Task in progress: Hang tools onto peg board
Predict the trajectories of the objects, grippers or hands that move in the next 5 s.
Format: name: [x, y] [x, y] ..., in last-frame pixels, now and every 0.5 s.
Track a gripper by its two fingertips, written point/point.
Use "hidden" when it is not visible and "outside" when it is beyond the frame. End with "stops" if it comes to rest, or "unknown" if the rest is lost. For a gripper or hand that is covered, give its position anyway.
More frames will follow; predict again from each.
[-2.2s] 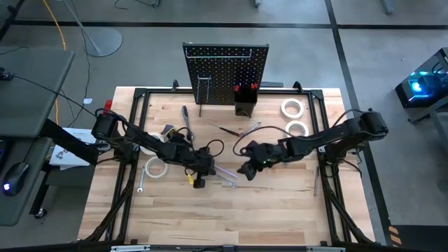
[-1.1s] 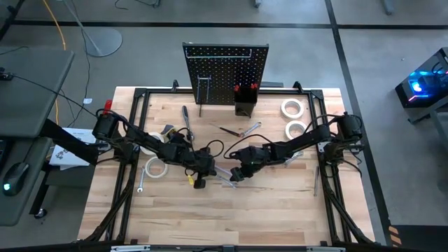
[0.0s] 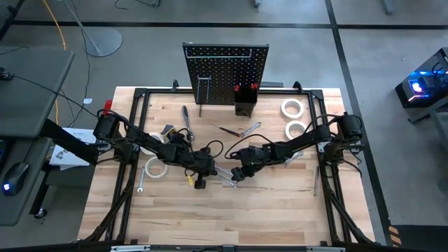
silver wrench: [226, 181] [227, 179] [229, 181] [231, 182] [230, 184] [229, 186] [230, 189] stops
robot's left gripper: [215, 173]/[215, 173] [218, 173]/[218, 173] [220, 174]/[220, 174] [223, 171]/[223, 171] [223, 171]/[223, 171] [216, 165]/[216, 165] [214, 175]/[214, 175] [220, 185]/[220, 185] stops
robot's right gripper: [232, 179]/[237, 177] [233, 184]/[238, 182] [232, 185]/[236, 184] [236, 187]/[236, 187] [236, 188]/[236, 188] [235, 187]/[235, 187] [234, 188]/[234, 188] [245, 173]/[245, 173] stops

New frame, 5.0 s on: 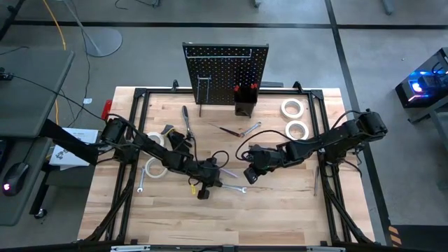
silver wrench: [233, 188] [233, 188] [233, 190] [233, 189] [234, 188] [235, 182] [234, 164] [209, 117] [193, 85] [190, 73] [190, 69]
robot's left gripper: [218, 185]/[218, 185] [219, 184]/[219, 184] [219, 183]/[219, 183] [220, 181]/[220, 181] [220, 179]/[220, 179] [215, 176]/[215, 176] [206, 162]/[206, 162] [179, 116]/[179, 116] [176, 113]/[176, 113] stops
robot's right gripper: [245, 173]/[245, 173] [238, 190]/[244, 187] [238, 191]/[244, 188] [234, 197]/[240, 194] [236, 193]/[236, 193] [243, 191]/[243, 191] [235, 169]/[235, 169] [210, 119]/[210, 119] [188, 89]/[188, 89] [193, 80]/[193, 80] [196, 78]/[197, 77]

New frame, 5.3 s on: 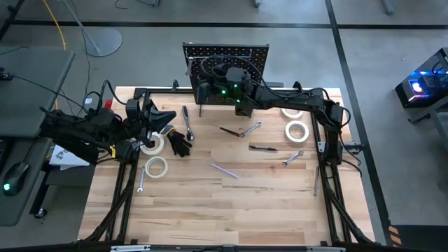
silver wrench: [293, 158] [293, 158] [293, 158] [293, 158] [293, 158] [293, 158] [294, 159] [294, 159] [295, 160] [257, 170] [239, 178]
robot's left gripper: [176, 113]/[176, 113] [189, 141]/[189, 141] [203, 161]/[203, 161] [209, 165]/[209, 165] [214, 157]/[214, 157] [214, 157]/[214, 157] [214, 156]/[214, 156] [214, 157]/[214, 157] [214, 159]/[214, 159] [208, 168]/[208, 168] [222, 183]/[222, 184]
robot's right gripper: [194, 79]/[199, 77] [202, 102]/[208, 95] [232, 145]/[236, 136] [288, 161]/[288, 160] [298, 151]/[298, 151] [302, 150]/[302, 150] [302, 150]/[302, 150] [305, 152]/[305, 152] [304, 158]/[304, 158] [267, 170]/[267, 170] [247, 177]/[247, 177]

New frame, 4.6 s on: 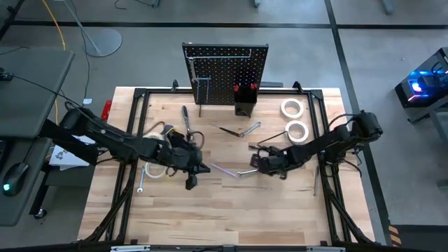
silver wrench: [249, 172] [236, 180] [236, 180] [236, 179] [236, 179] hidden hidden [207, 93] [197, 77] [194, 76] [194, 75]
purple pen: [225, 171] [225, 171] [225, 172] [226, 172] [226, 174] [224, 177] stops
robot's left gripper: [210, 171]/[210, 171] [225, 185]/[225, 188] [225, 178]/[227, 187] [223, 184]/[226, 189] [229, 189]/[230, 191] [223, 189]/[223, 189] [221, 169]/[221, 169] [204, 97]/[204, 97] [200, 90]/[200, 90] stops
robot's right gripper: [261, 172]/[261, 172] [247, 177]/[247, 177] [246, 177]/[246, 177] [245, 174]/[245, 174] [244, 174]/[244, 174] [247, 173]/[247, 173] [260, 160]/[260, 160] [258, 152]/[258, 152] stops

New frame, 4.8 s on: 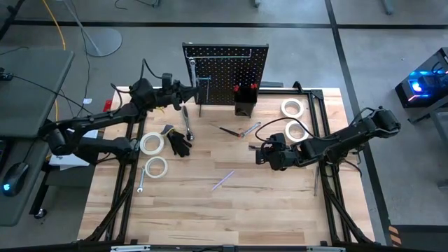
robot's left gripper: [201, 89]/[201, 89] [201, 89]/[201, 89] [200, 87]/[200, 87] [208, 89]/[208, 89] [205, 85]/[205, 85] [201, 84]/[201, 84] [202, 88]/[202, 88] [201, 86]/[201, 86] [200, 86]/[200, 86] [197, 86]/[199, 88] [189, 85]/[194, 89]

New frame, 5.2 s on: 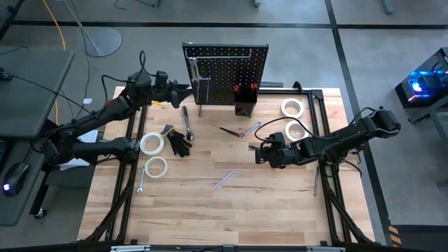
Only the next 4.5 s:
silver wrench: [251, 130] [251, 130] [251, 130] [251, 130] [251, 130] [248, 142] [244, 158] [240, 168] [239, 172] [240, 176]
red and black screwdriver: [226, 130] [226, 130] [226, 130] [226, 130] [226, 130] [223, 133] [220, 136] [216, 139] stops
robot's left gripper: [190, 87]/[194, 91] [187, 131]/[191, 138] [196, 161]/[198, 171] [200, 167]/[203, 176] [203, 169]/[207, 176] [202, 170]/[206, 178] [203, 166]/[208, 174] [216, 164]/[221, 173] [227, 166]/[231, 176] [231, 170]/[233, 180]
robot's right gripper: [258, 152]/[258, 152] [258, 153]/[258, 153] [254, 175]/[254, 175] [268, 140]/[273, 139] [261, 120]/[261, 120] [257, 126]/[257, 126] [254, 151]/[254, 151] [249, 160]/[249, 160] [249, 165]/[249, 165] [249, 165]/[249, 165]

